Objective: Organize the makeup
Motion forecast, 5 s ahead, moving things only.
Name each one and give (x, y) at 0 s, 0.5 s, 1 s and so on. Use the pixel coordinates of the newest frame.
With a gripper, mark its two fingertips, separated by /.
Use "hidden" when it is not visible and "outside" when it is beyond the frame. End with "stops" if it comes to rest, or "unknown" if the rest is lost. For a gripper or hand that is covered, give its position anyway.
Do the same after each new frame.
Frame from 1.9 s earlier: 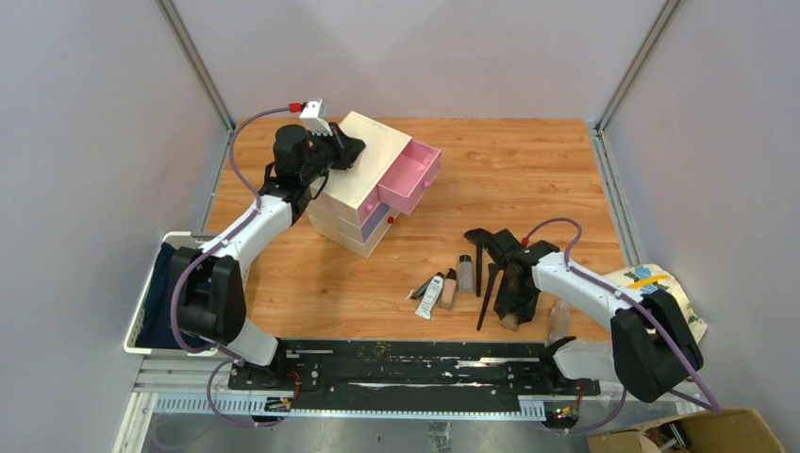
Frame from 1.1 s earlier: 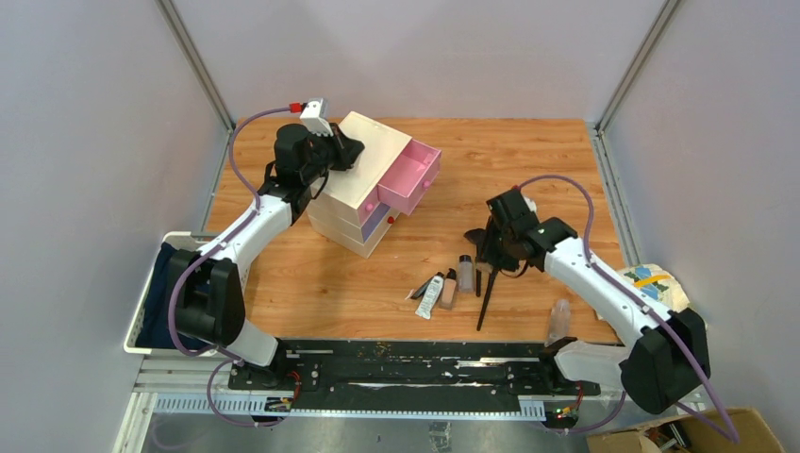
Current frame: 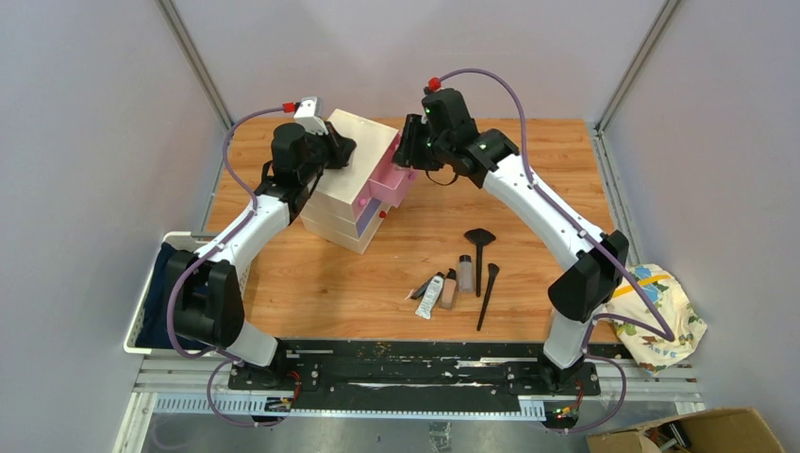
beige foundation bottle: (448, 289) (448, 289) (448, 289) (448, 289) (448, 289) (448, 289) hidden hidden hidden hidden (399, 173)
robot's right gripper: (394, 160)/(407, 161) (386, 163)/(398, 164) (381, 161)/(402, 163) (416, 185)/(434, 184) (440, 278)/(459, 276) (442, 299)/(457, 298) (441, 299)/(452, 298) (434, 263)/(446, 262) (407, 176)/(420, 175) (391, 162)/(403, 162) (384, 164)/(406, 163)

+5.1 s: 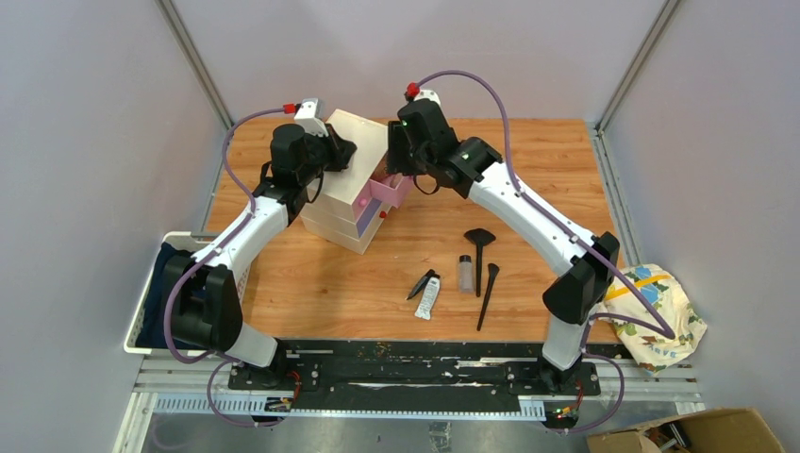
cream drawer organizer: (349, 180) (349, 180) (346, 179) (335, 179) (324, 178) (316, 176) (318, 176) (324, 182) (331, 188) stops
pink drawer: (395, 169) (395, 169) (389, 167) (375, 164) (366, 162) (361, 161) (354, 159) (359, 163) (366, 169) stops
pink drawer: (358, 200) (358, 200) (357, 198) (343, 196) (333, 195) (329, 195) (329, 195) (335, 202) (342, 206) stops
beige foundation bottle: (388, 166) (388, 166) (385, 164) (368, 161) (359, 161) (354, 161) hidden hidden hidden hidden hidden
beige foundation bottle: (399, 173) (401, 172) (397, 169) (381, 166) (371, 165) (365, 165) hidden hidden hidden hidden hidden
robot's left gripper: (355, 148)/(355, 148) (355, 148)/(355, 148) (353, 147)/(353, 147) (349, 145)/(349, 145) (278, 131)/(278, 131) (264, 134)/(264, 134) (275, 125)/(275, 125) (281, 125)/(281, 125) (262, 137)/(262, 137) (296, 145)/(296, 145) (300, 145)/(300, 145)
robot's right gripper: (389, 161)/(408, 160) (425, 167)/(425, 167) (414, 175)/(414, 175) (392, 169)/(392, 169) (384, 169)/(384, 169) (380, 172)/(380, 172) (362, 161)/(362, 161) (362, 166)/(362, 166) (381, 184)/(386, 184) (362, 213)/(366, 212) (347, 216)/(353, 217)

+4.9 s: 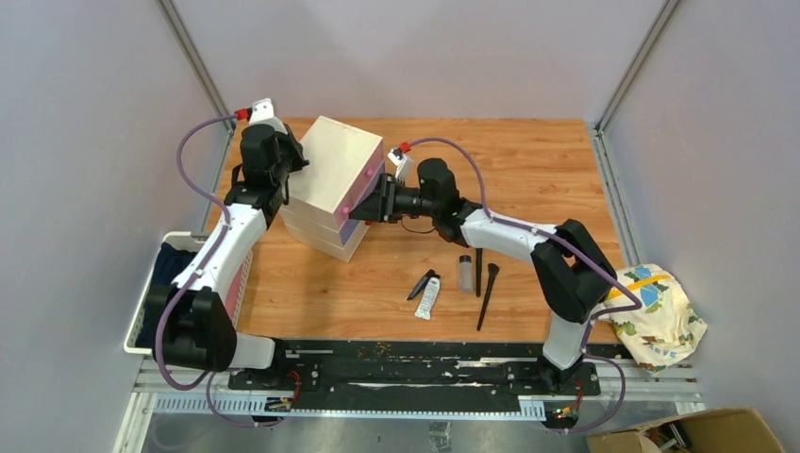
robot's right gripper: (349, 215)/(355, 216) (341, 214)/(347, 215) (338, 210)/(340, 210) (335, 211)/(340, 213) (333, 217)/(335, 218) (334, 217)/(336, 218) (353, 226)/(356, 226) (367, 233)/(371, 233) (383, 237)/(393, 235) (452, 238)/(465, 237) (482, 266)/(492, 266)

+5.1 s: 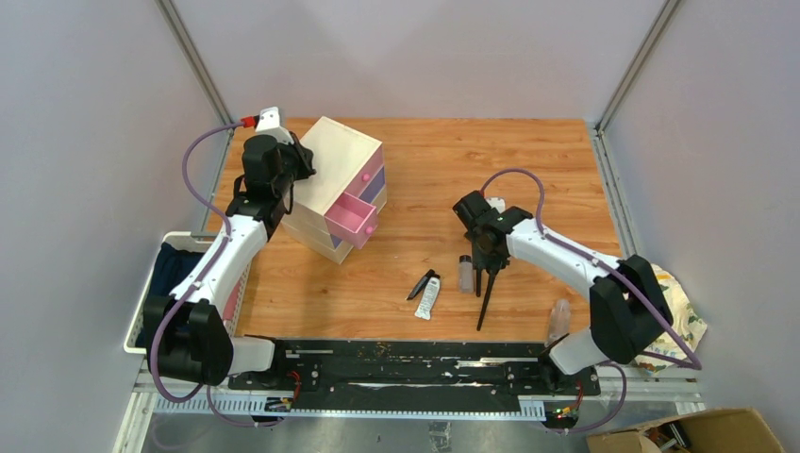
black fan brush: (479, 258) (479, 258) (480, 258) (480, 258) (480, 258) (464, 226) (419, 208) (382, 213) (390, 212) (415, 225) (451, 247)
robot's right gripper: (484, 267)/(492, 267) (472, 267)/(479, 267) (472, 269)/(480, 269) (477, 271)/(485, 271) (481, 277)/(487, 278) (478, 263)/(478, 263) (422, 216)/(422, 216) (378, 235)/(378, 235) (390, 218)/(390, 218) (412, 245)/(412, 245) (467, 260)/(467, 260)

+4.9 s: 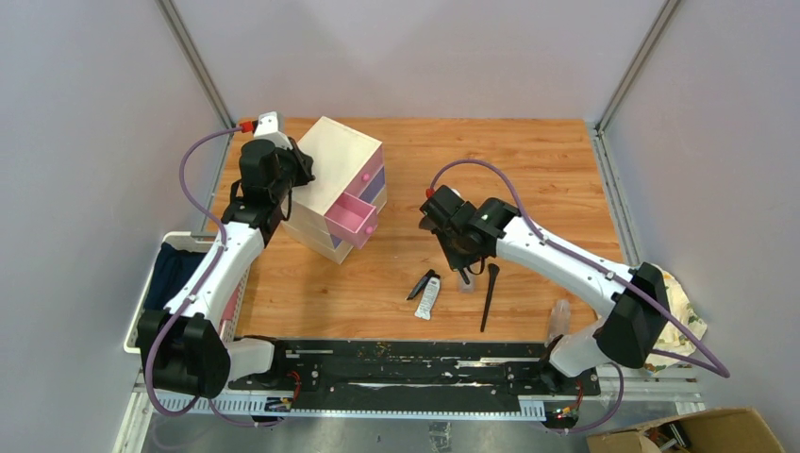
black fan brush: (448, 245) (465, 253) (472, 239) (474, 242) stops
black mascara tube: (421, 284) (421, 284) (421, 284) (421, 284) (421, 284) (421, 284) (420, 285) hidden (375, 196) (349, 217) (348, 223)
robot's right gripper: (459, 263)/(459, 263) (475, 270)/(475, 270) (479, 258)/(480, 257) (464, 250)/(476, 246) (430, 285)/(437, 281) (410, 294)/(422, 288) (411, 295)/(418, 292) (415, 289)/(415, 289) (398, 227)/(398, 227) (349, 238)/(349, 238) (352, 234)/(352, 234)

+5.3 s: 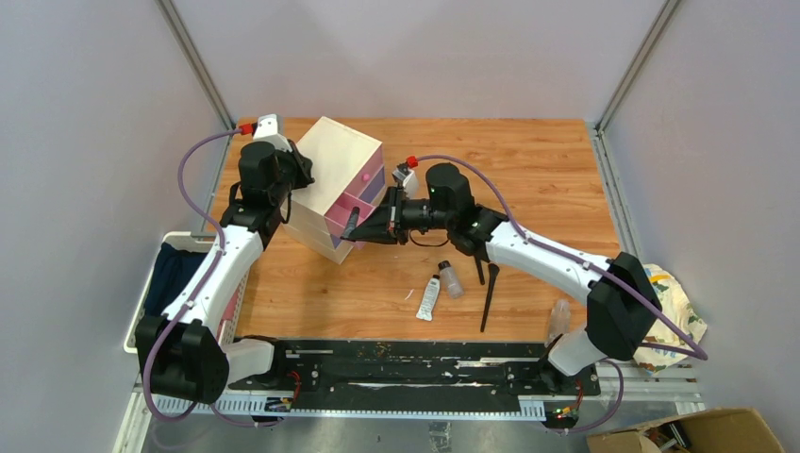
white cream tube: (428, 297) (428, 297) (428, 297) (428, 297) (428, 297) (426, 295) (421, 291) (417, 284) (415, 279) stops
robot's right gripper: (351, 236)/(351, 236) (348, 237)/(350, 240) (351, 225)/(355, 230) (415, 269)/(422, 269) (428, 318)/(440, 316) (419, 311)/(434, 309) (414, 307)/(424, 305) (402, 294)/(412, 292) (405, 274)/(415, 272) (426, 249)/(433, 247) (430, 263)/(434, 262)

